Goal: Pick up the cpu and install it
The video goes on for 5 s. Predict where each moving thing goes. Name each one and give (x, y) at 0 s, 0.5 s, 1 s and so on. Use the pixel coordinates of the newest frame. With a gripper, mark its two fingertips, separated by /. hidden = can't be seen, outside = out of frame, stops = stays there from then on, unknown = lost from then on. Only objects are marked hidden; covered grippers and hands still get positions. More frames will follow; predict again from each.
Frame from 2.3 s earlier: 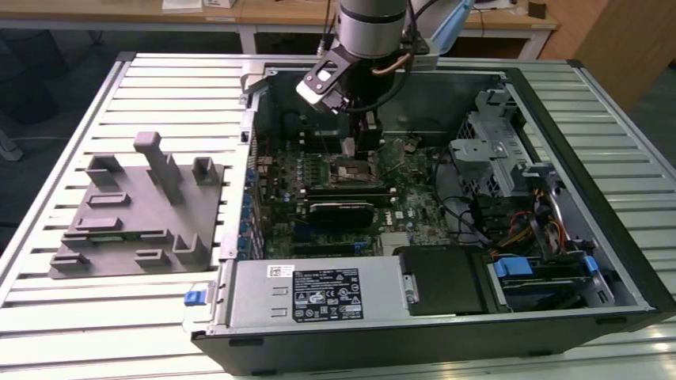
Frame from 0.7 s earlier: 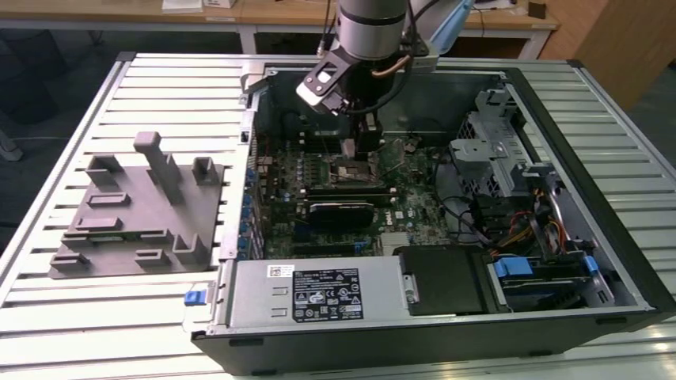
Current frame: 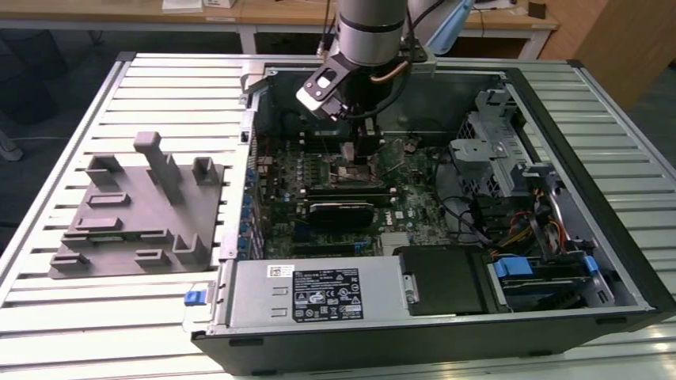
square silver CPU: (356, 150) (356, 151) (356, 151) (355, 152) (355, 154) (354, 156) (354, 157) (354, 159) (353, 161) stops
gripper: (358, 167)/(354, 148) (358, 168)/(354, 149) (358, 168)/(354, 149) (358, 169)/(354, 150) (357, 170)/(354, 151) (357, 172)/(353, 153) (356, 173)/(353, 155) (355, 176)/(352, 157) (355, 177)/(352, 158) stops

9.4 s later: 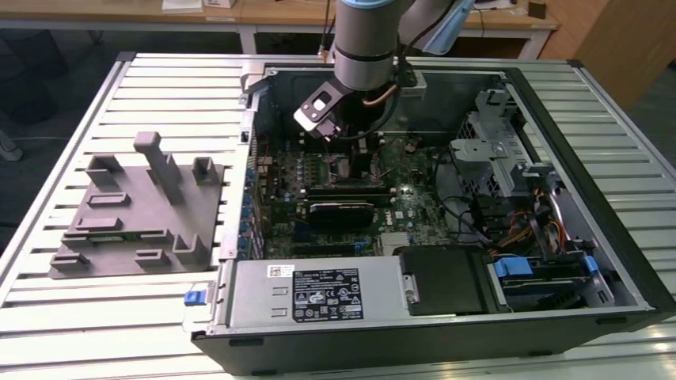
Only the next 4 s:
gripper: (354, 180)/(351, 159) (353, 169)/(352, 165) (353, 165)/(353, 164) (353, 163)/(353, 162) (353, 161)/(353, 160) (354, 159)/(353, 158) (354, 158)/(354, 157) (354, 156)/(354, 155) (355, 150)/(355, 149)

